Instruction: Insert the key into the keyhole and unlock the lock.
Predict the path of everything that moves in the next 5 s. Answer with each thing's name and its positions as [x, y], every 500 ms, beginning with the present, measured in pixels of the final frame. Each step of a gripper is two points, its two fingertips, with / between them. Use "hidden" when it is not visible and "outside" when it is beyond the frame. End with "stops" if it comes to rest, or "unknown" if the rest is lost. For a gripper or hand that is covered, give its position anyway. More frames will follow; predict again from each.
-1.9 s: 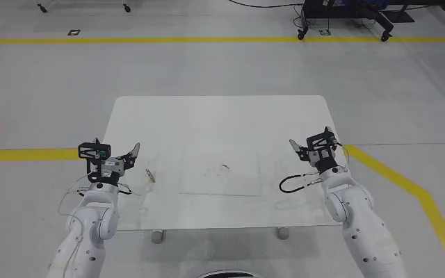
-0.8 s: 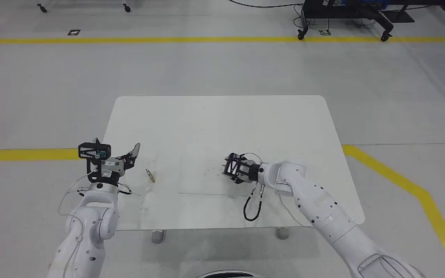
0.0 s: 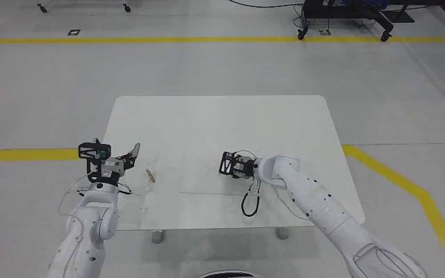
small silver key: hidden [236, 140] [250, 135] [244, 137] [230, 127] [225, 130] [208, 139] [204, 139] [205, 141] [205, 143] [206, 145]
robot's left gripper: [95, 141]/[141, 145] [95, 141]/[141, 145] [95, 141]/[141, 145] [144, 139]/[176, 150] [199, 143]/[204, 145] [197, 141]/[199, 140] [203, 141]/[204, 142] [206, 142]/[206, 143] [204, 140]/[205, 141] stops
robot's right gripper: [224, 165]/[224, 165] [236, 139]/[236, 139] [253, 130]/[253, 130] [248, 131]/[248, 131] [237, 117]/[237, 117] [229, 122]/[229, 122] [210, 131]/[210, 131] [206, 131]/[207, 131] [206, 133]/[206, 133] [206, 139]/[206, 139] [210, 139]/[210, 139]

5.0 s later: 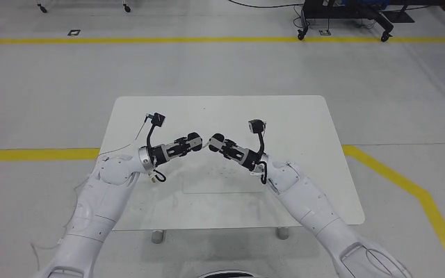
robot's left gripper: [202, 139]/[202, 139] [203, 141]/[204, 142] [206, 144]/[206, 144] [205, 143]/[205, 143] [204, 142]/[204, 142] [203, 141]/[204, 142] [206, 144]/[206, 144] [204, 142]/[204, 142] [205, 145]/[205, 145] [206, 147]/[206, 147] [200, 142]/[204, 145]

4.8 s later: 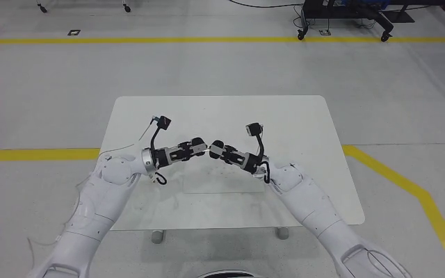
small silver key: [209, 149] [213, 147] [217, 145] [219, 145] [219, 145] [219, 145] [219, 145] [219, 145] [221, 143] [231, 132] [238, 124]
brass padlock: [150, 176] [150, 176] [150, 176] [150, 176] [150, 176] hidden hidden hidden [189, 139] [191, 136] [194, 134]
robot's left gripper: [205, 145]/[207, 146] [178, 127]/[187, 138] [114, 108]/[145, 128] [109, 110]/[139, 145] [148, 140]/[143, 179] [153, 161]/[146, 177] [151, 173]/[151, 173] [169, 144]/[169, 144] [190, 135]/[190, 136] [184, 134]/[184, 134] [195, 127]/[195, 127]
robot's right gripper: [210, 147]/[210, 147] [221, 143]/[221, 142] [221, 143]/[221, 143] [221, 143]/[221, 143] [221, 143]/[221, 143] [221, 143]/[221, 143] [221, 143]/[221, 143] [221, 143]/[221, 143] [221, 143]/[221, 143] [226, 139]/[226, 139] [245, 123]/[245, 123]

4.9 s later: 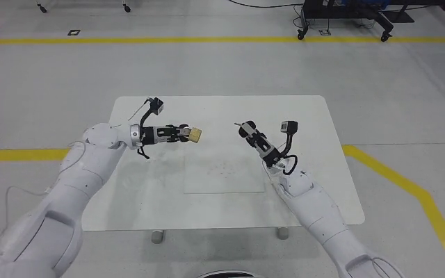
small silver key: [239, 124] [232, 120] [226, 116] [215, 126] [223, 126] [229, 124] [231, 122] [230, 121] stops
brass padlock: [192, 134] [203, 136] [213, 137] [208, 142] [205, 138] [207, 128] [212, 111] [214, 106] [217, 108] stops
robot's left gripper: [192, 131]/[192, 131] [205, 128]/[205, 127] [215, 136]/[215, 136] [214, 137]/[214, 137] [209, 131]/[209, 131] [210, 116]/[210, 116] [217, 101]/[217, 101] [216, 97]/[216, 97] [220, 101]/[220, 101] stops
robot's right gripper: [243, 123]/[243, 123] [248, 120]/[247, 120] [230, 113]/[230, 113] [219, 125]/[219, 125] [233, 124]/[233, 124] [238, 121]/[238, 121] [239, 120]/[239, 120] [236, 122]/[236, 122] [233, 121]/[233, 121] stops

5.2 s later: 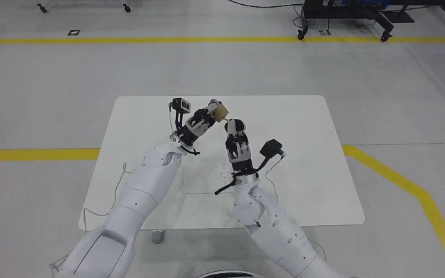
brass padlock: [219, 111] [220, 111] [221, 112] [222, 113] [223, 113] [223, 113] [224, 113] [224, 113] [225, 114] [226, 116] [228, 116]
robot's left gripper: [221, 102]/[220, 102] [221, 102]/[221, 102] [222, 102]/[222, 102] [225, 105]/[225, 104] [224, 104]/[224, 104] [224, 104]/[224, 104] [228, 106]/[228, 106] [226, 105]/[226, 104] [225, 104]/[225, 104] [229, 107]/[229, 107] [230, 108]/[230, 107]
robot's right gripper: [232, 119]/[232, 119] [231, 119]/[231, 119] [228, 121]/[228, 121] [229, 120]/[229, 120] [231, 120]/[235, 120] [235, 123]/[235, 123] [234, 122]/[234, 122] [225, 127]/[240, 126] [242, 127]/[232, 133] [233, 125]/[233, 125] [235, 124]/[235, 124]

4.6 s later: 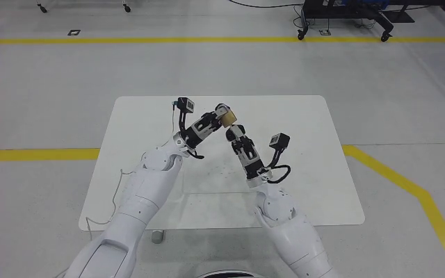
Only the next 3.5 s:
small silver key: [232, 125] [235, 125] [238, 124] [240, 129] [238, 157] [232, 185] [233, 186] [231, 181]
brass padlock: [227, 116] [228, 116] [230, 116] [232, 121] [234, 148] [232, 176] stops
robot's left gripper: [229, 107]/[229, 107] [230, 108]/[230, 108] [230, 107]/[230, 107] [230, 107]/[230, 107] [234, 118]/[234, 118] [235, 168]/[235, 169] [232, 169]/[237, 172] [224, 130]/[245, 139]
robot's right gripper: [233, 125]/[233, 125] [237, 123]/[237, 124] [243, 124]/[243, 124] [251, 120]/[238, 127] [311, 117]/[274, 127] [318, 118]/[270, 131] stops

